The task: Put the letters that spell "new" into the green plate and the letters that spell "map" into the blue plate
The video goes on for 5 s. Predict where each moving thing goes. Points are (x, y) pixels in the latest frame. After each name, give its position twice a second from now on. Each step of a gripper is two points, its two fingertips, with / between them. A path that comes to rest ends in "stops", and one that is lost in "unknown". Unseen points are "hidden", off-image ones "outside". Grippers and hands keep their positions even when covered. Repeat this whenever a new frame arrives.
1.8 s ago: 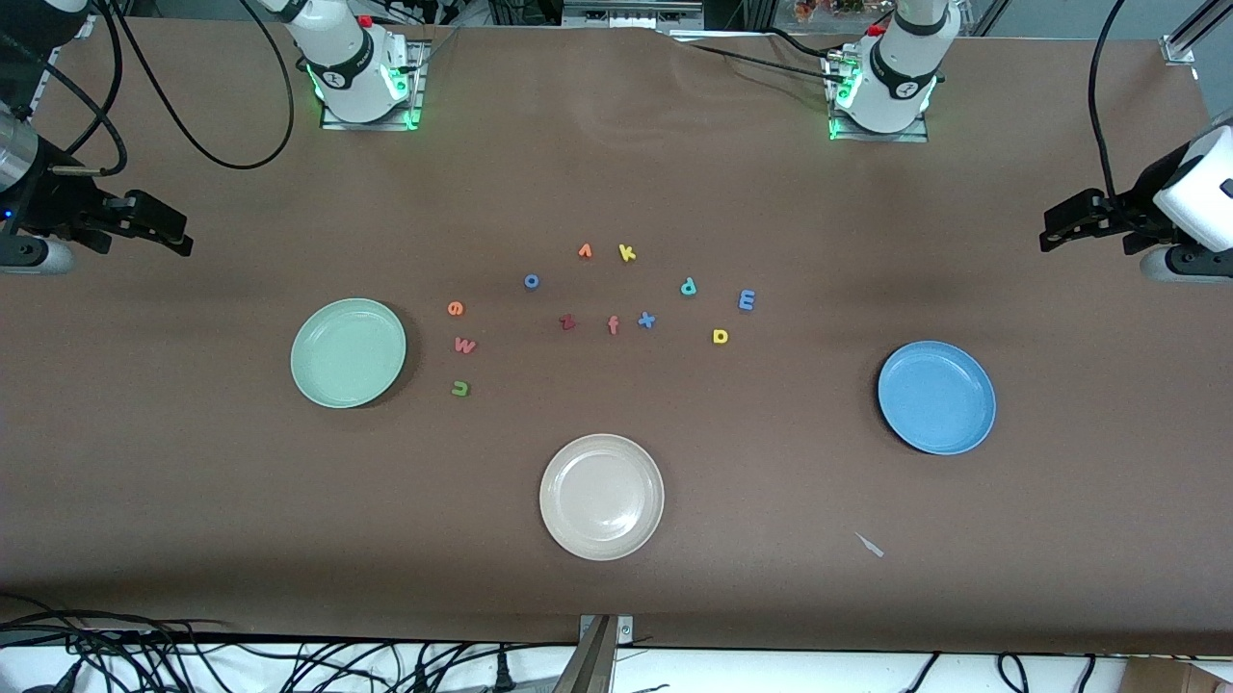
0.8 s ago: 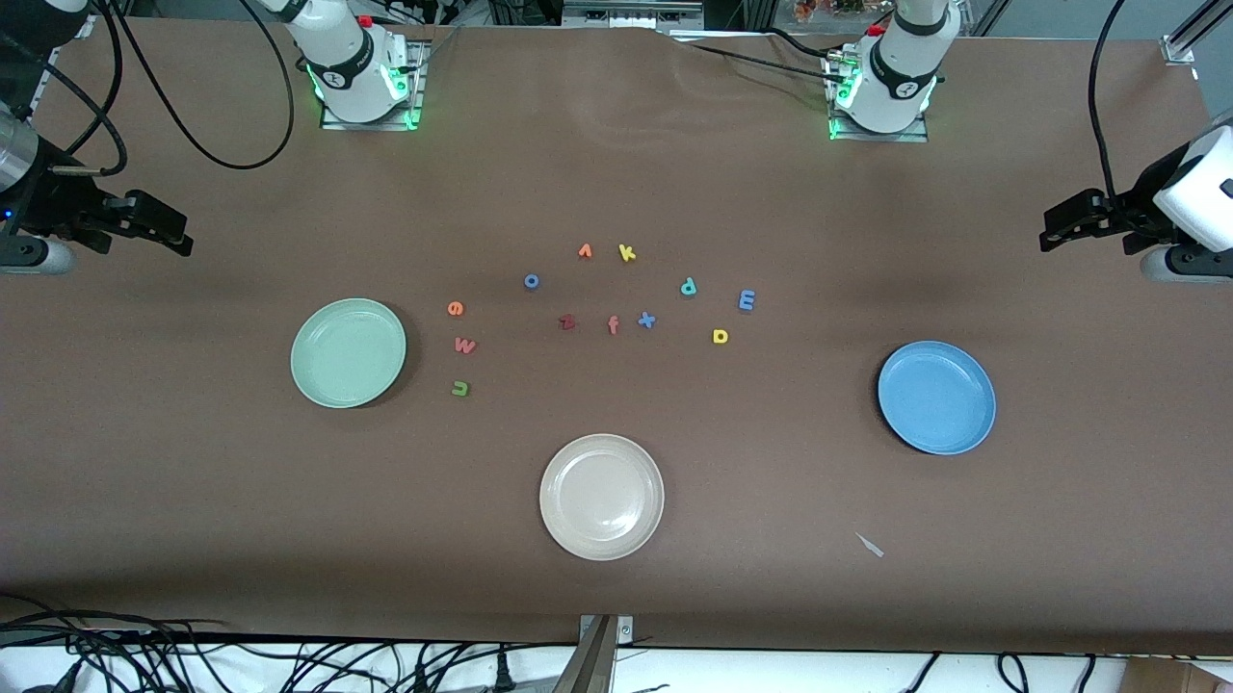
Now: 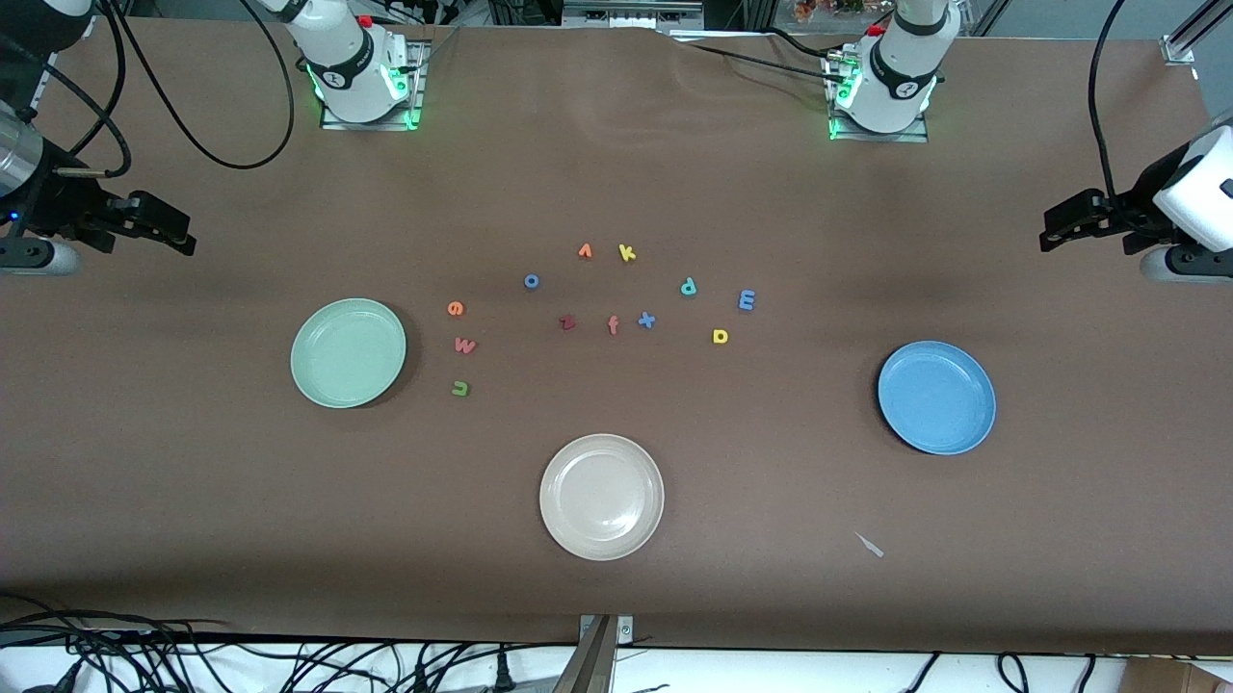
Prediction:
robot's left gripper: (1044, 243)/(1121, 246) (1043, 243)/(1120, 246) (1040, 243)/(1117, 246) (1040, 243)/(1117, 246) (1035, 247)/(1111, 251) (971, 266)/(1043, 277) (865, 287)/(929, 308) (809, 289)/(867, 313) (777, 285)/(828, 309) (744, 280)/(792, 300) (726, 284)/(771, 301)
robot's right gripper: (115, 246)/(189, 249) (125, 246)/(197, 248) (126, 247)/(198, 249) (129, 250)/(202, 252) (158, 282)/(226, 285) (312, 342)/(371, 351) (399, 346)/(451, 363) (418, 349)/(460, 375) (432, 376)/(469, 392) (438, 385)/(472, 396) (449, 390)/(464, 395)

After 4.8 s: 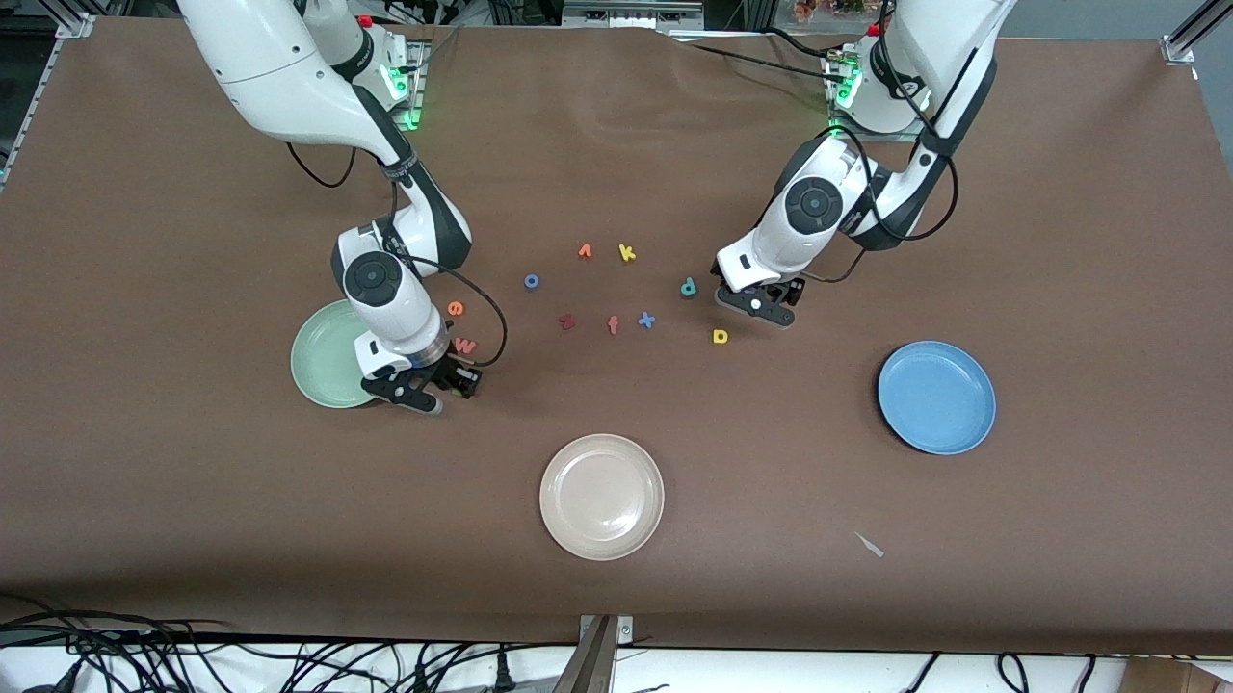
red letter w: (464, 346) (464, 346) (464, 346) (464, 346) (464, 346) (464, 346) (464, 346) (464, 346) (444, 347) (388, 348) (345, 347)
robot's left gripper: (724, 281)/(769, 300) (727, 288)/(768, 303) (728, 294)/(759, 304) (737, 300)/(750, 304) (797, 325)/(811, 330) (892, 351)/(906, 360) (919, 371)/(935, 383) (853, 362)/(901, 384) (774, 346)/(824, 356) (710, 332)/(759, 328) (700, 336)/(744, 331)
robot's right gripper: (444, 387)/(469, 395) (441, 394)/(455, 399) (344, 356)/(358, 362) (330, 329)/(359, 351) (397, 319)/(408, 364) (457, 329)/(452, 370) (466, 333)/(460, 365) (466, 338)/(463, 361) (464, 346)/(463, 359) (371, 331)/(376, 345) (350, 328)/(356, 339)

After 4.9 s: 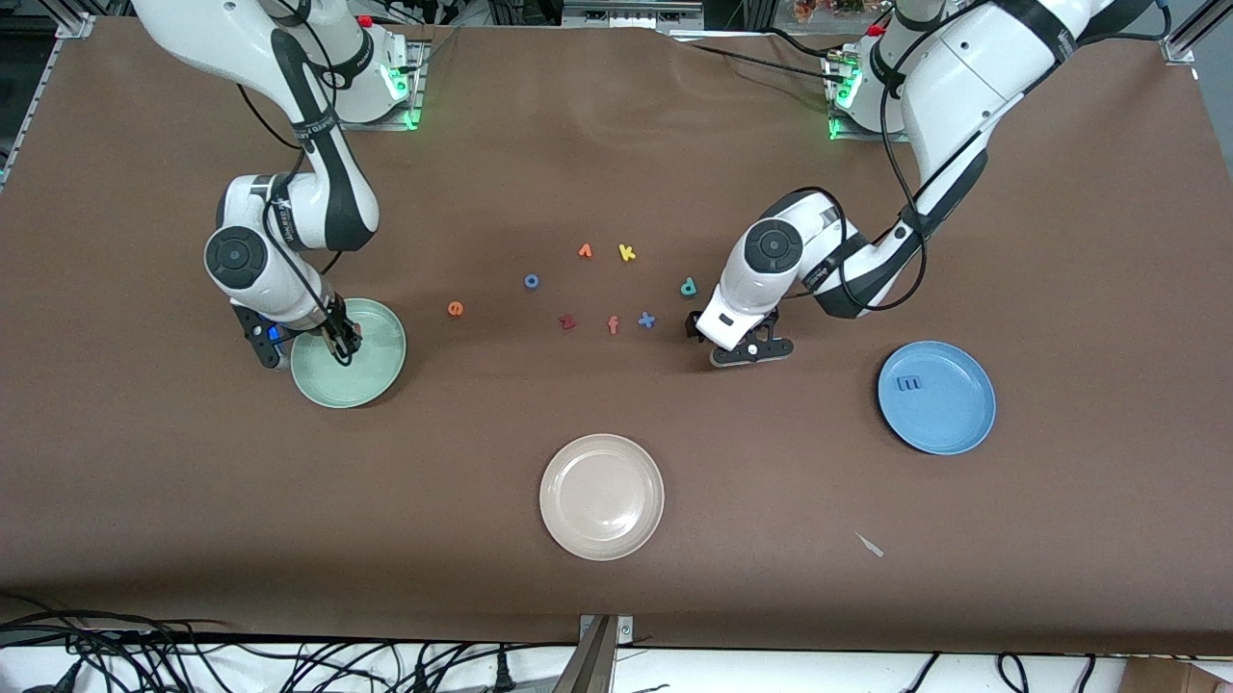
red letter w: (341, 348) (365, 340) (380, 335) stops
orange letter e: (455, 308) (455, 308) (455, 308) (455, 308) (455, 308) (455, 308) (445, 310) hidden (357, 356) (366, 387) (366, 387)
robot's left gripper: (700, 335)/(745, 329) (700, 335)/(735, 331) (709, 336)/(726, 334) (727, 343)/(742, 342) (796, 360)/(812, 364) (887, 373)/(901, 381) (930, 377)/(942, 389) (913, 374)/(946, 403) (816, 350)/(866, 370) (746, 324)/(795, 332) (683, 288)/(731, 282)
robot's right gripper: (348, 329)/(354, 340) (369, 325)/(376, 338) (369, 307)/(392, 346) (431, 288)/(457, 326) (441, 295)/(461, 326) (450, 307)/(458, 320) (444, 310)/(452, 321) (357, 331)/(369, 339) (337, 364)/(358, 371) (296, 367)/(345, 382) (232, 320)/(294, 324)

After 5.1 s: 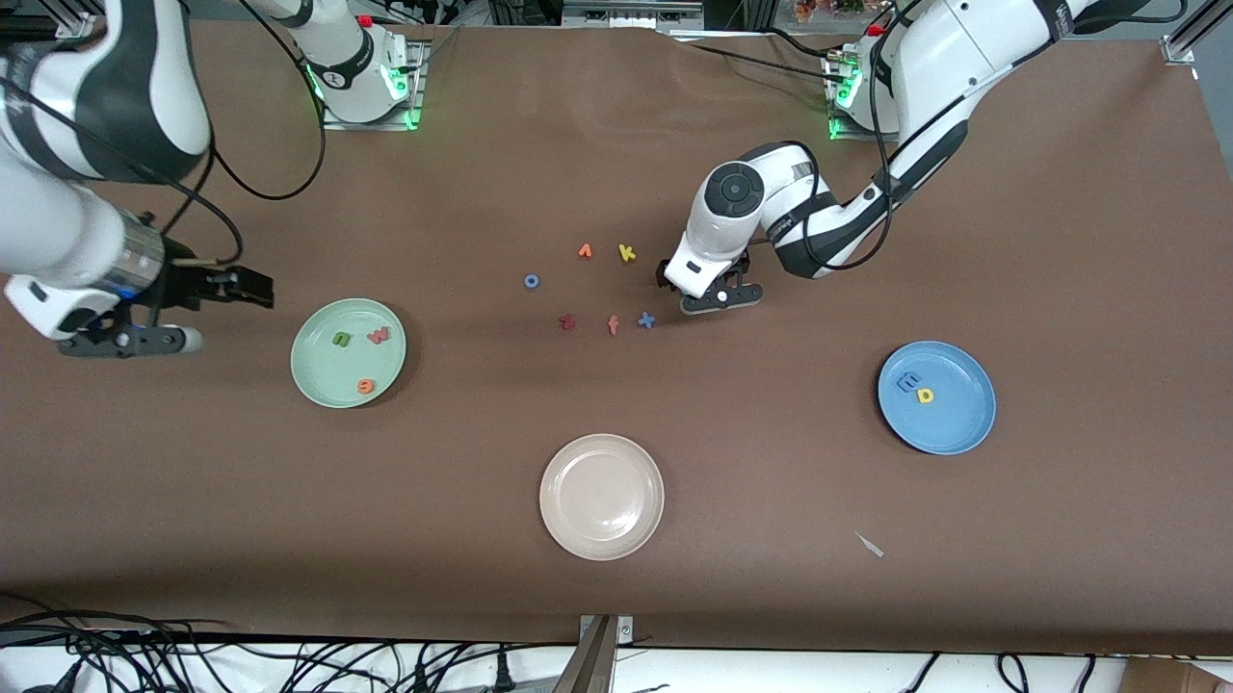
robot's left gripper: (673, 284)/(720, 277) (674, 288)/(714, 280) (676, 287)/(702, 281) (681, 287)/(698, 283) (682, 288)/(696, 284) (702, 305)/(717, 302) (791, 341)/(808, 342) (893, 364)/(909, 370) (932, 373)/(948, 381) (931, 372)/(979, 399) (942, 370)/(996, 395)
robot's right gripper: (203, 304)/(270, 302) (187, 301)/(261, 293) (123, 288)/(198, 282) (125, 261)/(201, 256) (125, 260)/(197, 262) (131, 251)/(200, 253) stops

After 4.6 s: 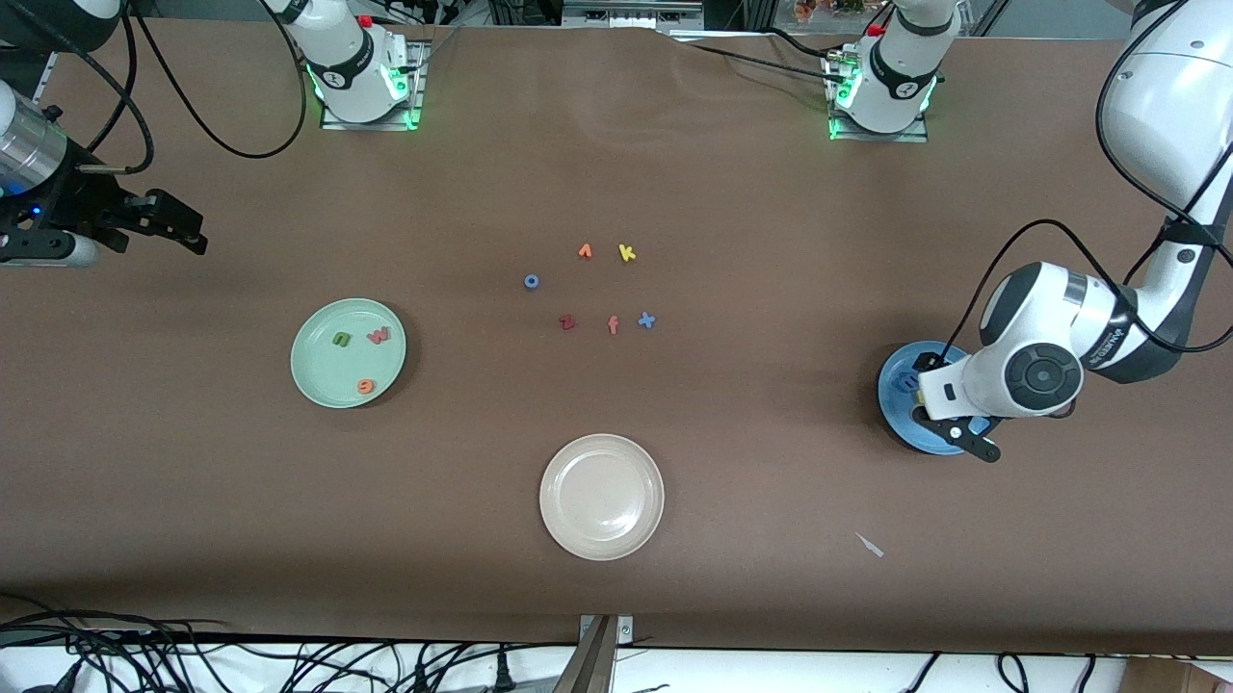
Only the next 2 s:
robot's left gripper: (930, 373)/(980, 400) (945, 369)/(1000, 393) (941, 353)/(1000, 369) (975, 334)/(1041, 344) (1028, 277)/(1108, 285)

